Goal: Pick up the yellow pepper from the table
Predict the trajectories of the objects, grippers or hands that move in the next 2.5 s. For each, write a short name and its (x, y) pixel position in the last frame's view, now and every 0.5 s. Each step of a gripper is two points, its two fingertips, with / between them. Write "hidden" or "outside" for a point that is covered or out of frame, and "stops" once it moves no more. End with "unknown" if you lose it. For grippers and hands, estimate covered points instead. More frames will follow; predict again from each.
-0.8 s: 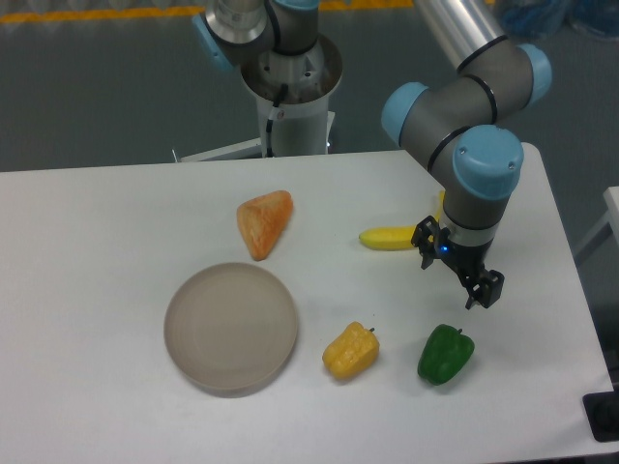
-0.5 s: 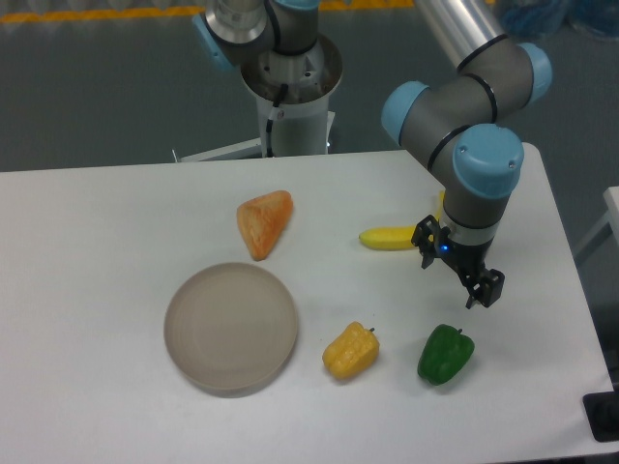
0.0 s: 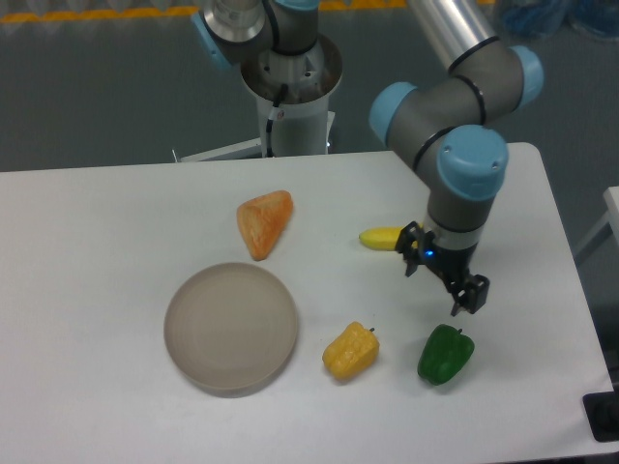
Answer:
yellow pepper: (351, 352) (351, 352) (351, 353) (350, 354) (368, 328) (386, 302)
gripper: (462, 306)/(420, 271) (404, 354)/(355, 328) (372, 365)/(327, 335) (370, 361)/(327, 332) (360, 350)/(351, 344) (395, 297)/(385, 292)

